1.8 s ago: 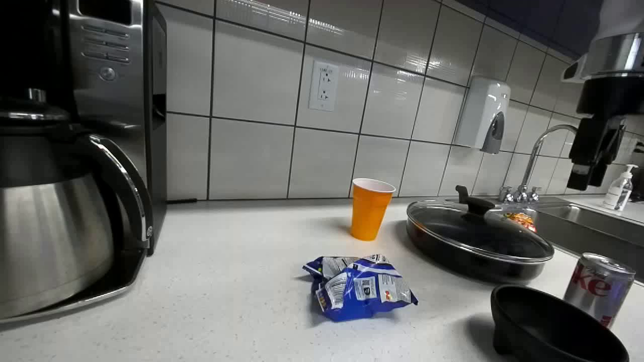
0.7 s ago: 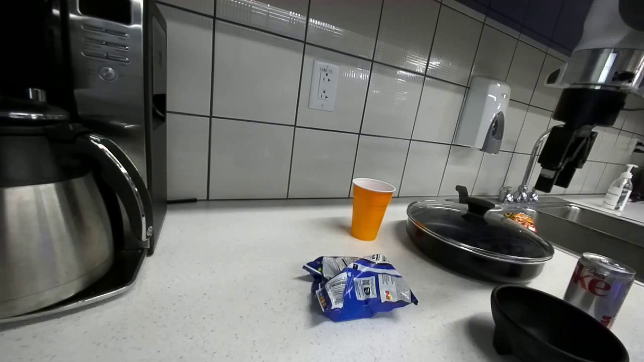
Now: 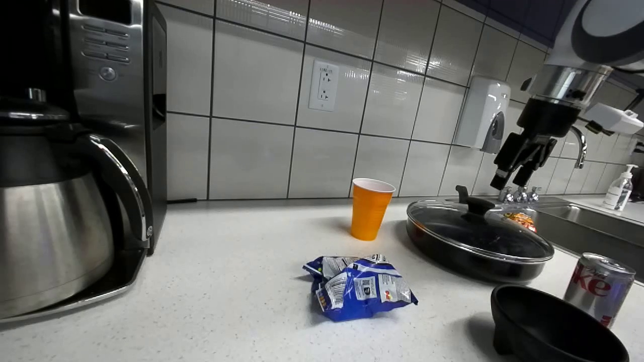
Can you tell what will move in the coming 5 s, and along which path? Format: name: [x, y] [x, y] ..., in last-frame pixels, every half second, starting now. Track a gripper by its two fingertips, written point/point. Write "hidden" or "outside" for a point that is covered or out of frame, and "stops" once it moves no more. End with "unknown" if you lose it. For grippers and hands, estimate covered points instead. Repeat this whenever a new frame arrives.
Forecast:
glass pan lid: [479, 228] [479, 228] [479, 228] [479, 228] [479, 228] [479, 228] [480, 226] [488, 212] [505, 199] [546, 198] [583, 210]
gripper: [516, 184]/[498, 189] [500, 188]/[481, 191] [485, 196]/[466, 199] [482, 200]/[463, 204] [486, 204]/[468, 208] [484, 205]/[469, 209] [482, 206]/[469, 209] [485, 192]/[474, 195] [502, 172]/[493, 174] [544, 173]/[536, 173] [599, 187]/[591, 188]

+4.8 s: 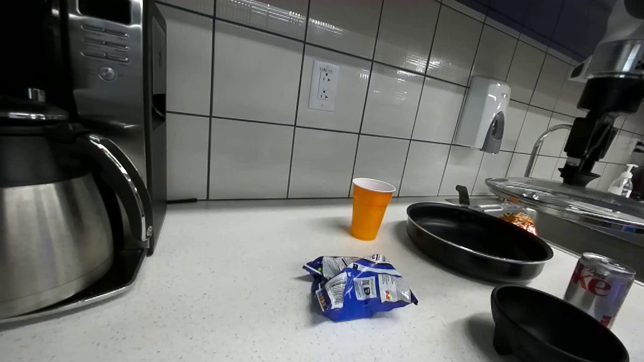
glass pan lid: [575, 202] [596, 221] [618, 241] [619, 255] [610, 261] [607, 253] [615, 246] [632, 256] [637, 266] [632, 272] [625, 276]
gripper: [578, 179]/[570, 180] [628, 203]/[619, 205] outside outside/[631, 238] [640, 246]/[626, 249] [636, 230]/[621, 234] outside/[629, 229] outside outside outside outside/[641, 263]

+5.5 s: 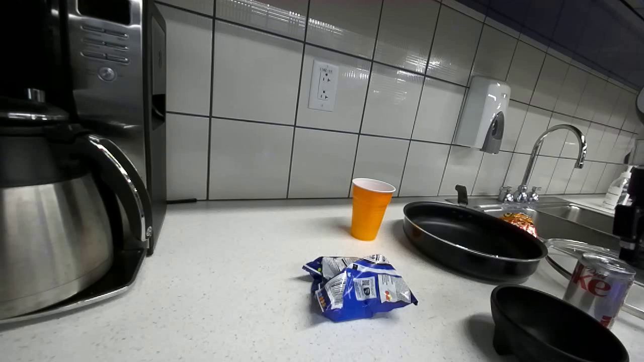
gripper: outside/[630, 262] outside/[626, 268] outside/[623, 262] [642, 231]/[613, 231] [641, 224]/[613, 225] [641, 225]/[613, 225] [641, 224]/[613, 225] [625, 218]/[609, 225] [596, 211]/[589, 221] [567, 208]/[563, 219] [542, 209]/[539, 221]

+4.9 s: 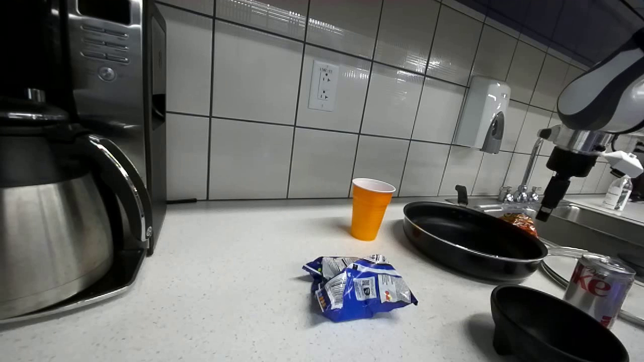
orange snack bag: [514, 227] [514, 227] [514, 228] [513, 228] [512, 227] [514, 220] [512, 208] [505, 196] [493, 194] [479, 201] [477, 215]
gripper: [544, 209]/[542, 221] [530, 211]/[528, 222] [525, 212]/[523, 223] [522, 219]/[521, 225] [522, 222]/[522, 223] [525, 215]/[525, 215] [524, 201]/[524, 201] [518, 189]/[518, 189] [508, 184]/[508, 184] [492, 192]/[492, 192] [491, 208]/[491, 208]

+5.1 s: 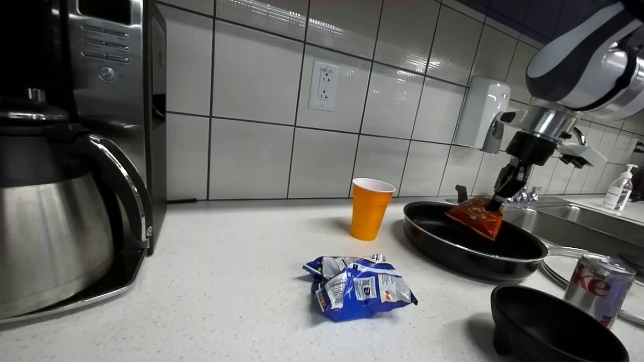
orange snack bag: [477, 217] [481, 228] stops
gripper: [492, 210]/[492, 210] [495, 219]/[495, 220] [498, 212]/[503, 219] [505, 200]/[515, 210] [514, 197]/[524, 205] [514, 198]/[524, 206] [514, 198]/[524, 206] [500, 198]/[510, 204] [465, 187]/[477, 194] [425, 178]/[442, 189] [393, 189]/[419, 204]

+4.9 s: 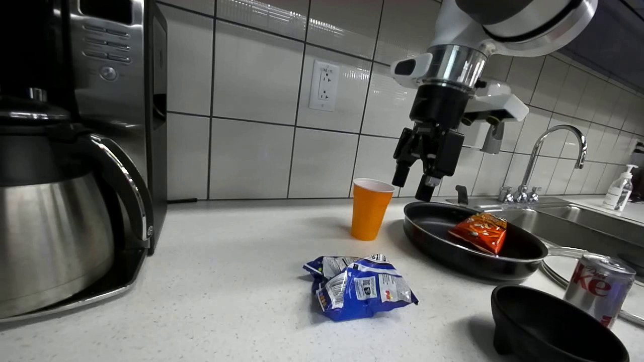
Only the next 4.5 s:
gripper: [396, 186]/[421, 200] [376, 207]/[404, 224] [374, 206]/[402, 223] [367, 209]/[396, 226] [344, 217]/[378, 238] [336, 225]/[376, 248] [332, 230]/[375, 253] [331, 240]/[375, 265] [331, 241]/[376, 266] [333, 254]/[378, 280]

